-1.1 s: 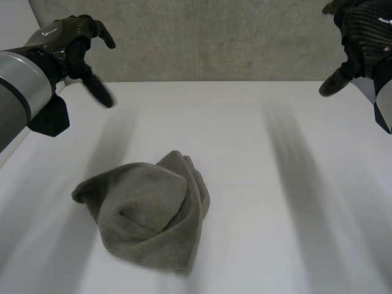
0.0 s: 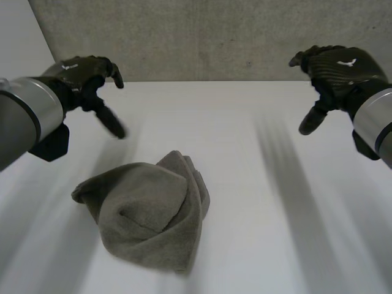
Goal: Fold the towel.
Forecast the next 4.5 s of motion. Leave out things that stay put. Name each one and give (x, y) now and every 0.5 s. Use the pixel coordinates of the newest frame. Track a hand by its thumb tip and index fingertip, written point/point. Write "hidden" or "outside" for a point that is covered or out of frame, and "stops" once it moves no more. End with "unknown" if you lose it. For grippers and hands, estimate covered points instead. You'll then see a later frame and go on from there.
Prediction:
gray towel: (149, 211) (149, 210) (155, 174) (188, 59) (202, 154) (201, 173) (197, 170) (194, 170) (194, 60) (183, 159)
left hand: (122, 135)/(121, 86) (97, 182)/(108, 145) (97, 187)/(107, 173) outside (121, 180)/(127, 170) (116, 187)/(121, 176) (109, 187)/(114, 176) (103, 184)/(108, 174) outside (86, 173)/(92, 160)
right hand: (303, 131)/(290, 64) (200, 201)/(174, 155) (189, 192)/(170, 162) outside (254, 183)/(225, 135) (235, 171)/(213, 131) (228, 161)/(212, 133) (217, 145)/(207, 130) outside (283, 173)/(271, 159)

